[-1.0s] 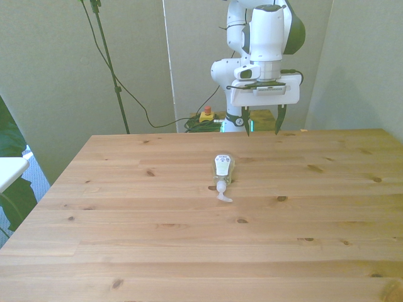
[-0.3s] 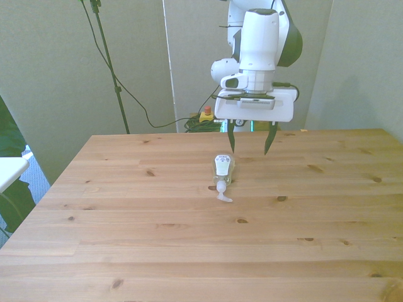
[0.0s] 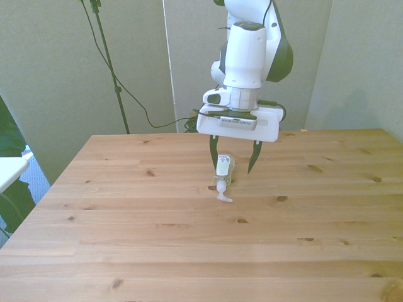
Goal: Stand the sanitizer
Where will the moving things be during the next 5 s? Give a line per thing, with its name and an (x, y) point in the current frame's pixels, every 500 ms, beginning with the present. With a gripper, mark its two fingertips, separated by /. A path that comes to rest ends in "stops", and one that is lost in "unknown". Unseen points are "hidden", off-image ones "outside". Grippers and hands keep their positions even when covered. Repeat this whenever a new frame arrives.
clear sanitizer pump bottle: (223, 174) (223, 174) (223, 174) (222, 174) (220, 175) (218, 176) (216, 177) (196, 177) (182, 203) stops
robot gripper: (216, 170)/(248, 174) (207, 183)/(238, 188) (203, 190)/(230, 195) (201, 194)/(224, 197) (200, 188)/(217, 189) (198, 178)/(210, 180) (196, 169)/(203, 170) (176, 154)/(182, 159) (165, 176)/(171, 183) (165, 179)/(171, 187) (165, 178)/(178, 191)

